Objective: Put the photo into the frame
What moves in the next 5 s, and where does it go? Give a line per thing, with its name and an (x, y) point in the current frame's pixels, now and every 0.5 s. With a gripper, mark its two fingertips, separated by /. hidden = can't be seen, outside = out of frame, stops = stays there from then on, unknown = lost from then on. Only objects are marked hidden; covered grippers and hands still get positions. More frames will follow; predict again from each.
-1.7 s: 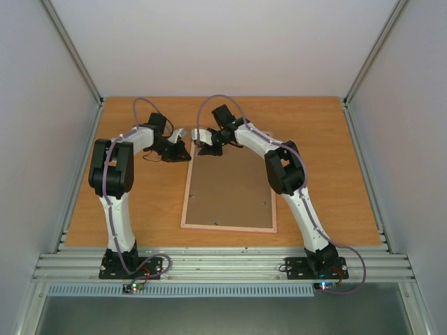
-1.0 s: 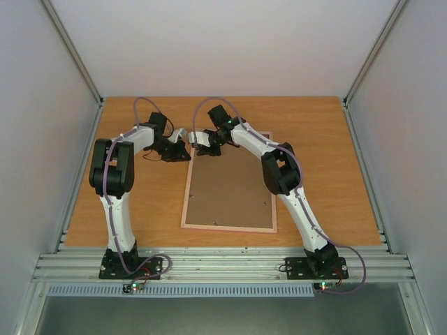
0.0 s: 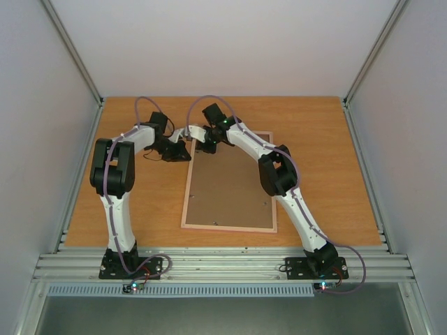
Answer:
robot's left gripper: (191, 160)/(192, 160) (186, 158)/(193, 158) (200, 170)/(205, 177) (210, 208)/(204, 223) (221, 223)/(212, 236) (219, 227)/(215, 232) (219, 223)/(214, 232) stops
robot's right gripper: (196, 149)/(197, 147) (210, 143)/(211, 138) (249, 165)/(254, 161) (251, 186)/(254, 184) (255, 194)/(258, 192) (255, 195)/(258, 194) (255, 193)/(261, 189) (267, 197)/(287, 187) (263, 201)/(282, 195) (265, 204)/(280, 197) (269, 207)/(280, 199)

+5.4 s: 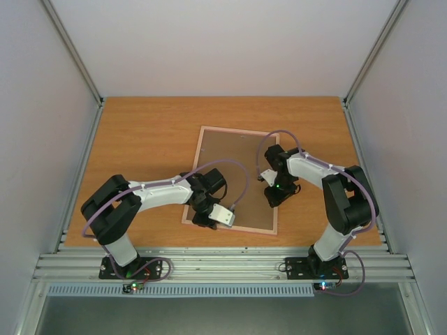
robot's left gripper: (218, 223)/(215, 229) (219, 212)/(216, 223) (215, 199)/(214, 210) (215, 198)/(215, 209) (216, 197)/(216, 208) (216, 197)/(216, 208) (216, 195)/(216, 207) (203, 174)/(207, 184) stops
robot's right gripper: (273, 206)/(280, 200) (268, 190)/(280, 182) (264, 158)/(279, 153) (268, 157)/(282, 153) (272, 156)/(280, 156) (273, 156)/(281, 155) (274, 155)/(281, 155) (260, 135)/(274, 130) (243, 138)/(255, 130) stops

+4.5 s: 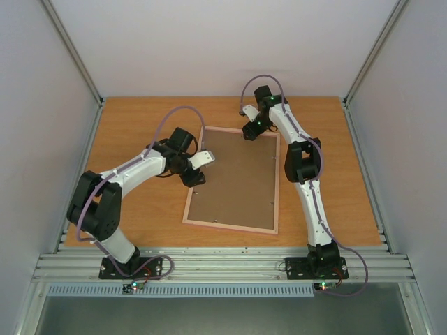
pink picture frame with photo: (235, 179) (235, 179) (234, 181) (232, 185) (231, 187) stops
robot's right gripper: (246, 139)/(256, 130) (246, 137)/(254, 130) (243, 139)/(253, 130) (241, 144)/(249, 135) (239, 145)/(248, 135) (236, 149)/(244, 137) (236, 148)/(243, 138) (236, 147)/(244, 137) (236, 145)/(242, 137) (237, 143)/(241, 137) (237, 141)/(240, 137)

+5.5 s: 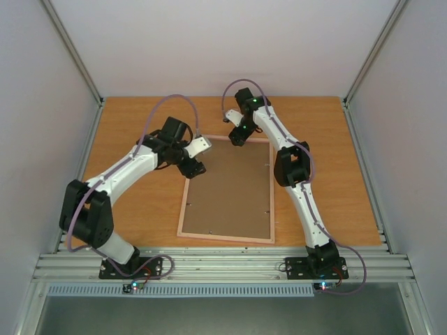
pink picture frame with photo: (230, 189) (230, 189) (230, 189) (230, 189) (233, 185) (233, 180) (232, 179) (231, 179) (232, 172) (246, 156) (262, 131)
robot's left gripper: (196, 157)/(205, 172) (193, 152)/(203, 175) (197, 217)/(193, 235) (197, 232)/(194, 244) (200, 233)/(199, 235) (206, 224)/(206, 227) (206, 227)/(206, 230) (205, 227)/(205, 230) (206, 218)/(205, 228) (193, 170)/(199, 195) (148, 158)/(169, 176)
robot's right gripper: (234, 144)/(244, 131) (250, 114)/(268, 101) (272, 126)/(293, 118) (278, 143)/(297, 144) (284, 151)/(300, 159) (283, 163)/(292, 178) (270, 169)/(276, 186) (261, 169)/(263, 180) (262, 165)/(263, 169) (270, 147)/(273, 149) (283, 125)/(286, 125)

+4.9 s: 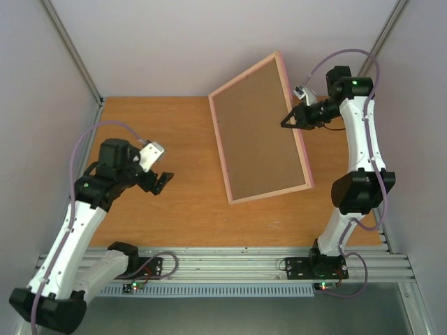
pink picture frame with photo: (260, 133) (279, 117) (252, 135) (234, 161) (226, 172) (225, 174) (225, 174) (225, 174) (225, 174) (224, 177) (224, 181)
robot's left gripper: (153, 157)/(174, 176) (136, 168)/(161, 179) (123, 167)/(150, 171) (119, 168)/(145, 167) (119, 161)/(144, 161) (122, 159)/(146, 158) (120, 143)/(144, 145) (136, 148)/(158, 153) (166, 179)/(179, 195) (178, 224)/(178, 245) (181, 226)/(180, 245)
robot's right gripper: (281, 125)/(285, 125) (295, 121)/(299, 117) (250, 133)/(252, 127) (232, 175)/(232, 168) (225, 204)/(222, 189) (228, 222)/(220, 197) (244, 180)/(249, 155) (268, 157)/(281, 142) (251, 127)/(264, 119) (245, 129)/(258, 124) (245, 135)/(258, 131)

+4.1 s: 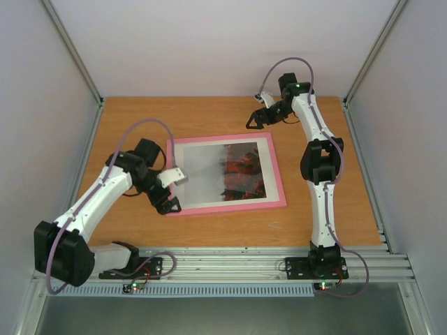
pink picture frame with photo: (225, 174) (224, 178) (223, 182) (223, 186) (224, 183) (226, 182) (229, 184) (232, 188) stops
robot's left gripper: (171, 193)/(180, 212) (180, 227)/(179, 247) (181, 225)/(180, 244) (178, 229)/(177, 247) (171, 215)/(174, 234) (172, 186)/(182, 201) (175, 179)/(185, 194) (176, 176)/(185, 191) (176, 175)/(185, 190) (171, 174)/(182, 191) (151, 119)/(170, 140)
robot's right gripper: (247, 127)/(260, 121) (245, 130)/(258, 126) (246, 139)/(259, 136) (251, 150)/(263, 149) (256, 155)/(268, 155) (263, 177)/(274, 180) (269, 197)/(280, 198) (268, 207)/(279, 208) (267, 212)/(278, 213) (268, 190)/(280, 190) (286, 131)/(300, 125)

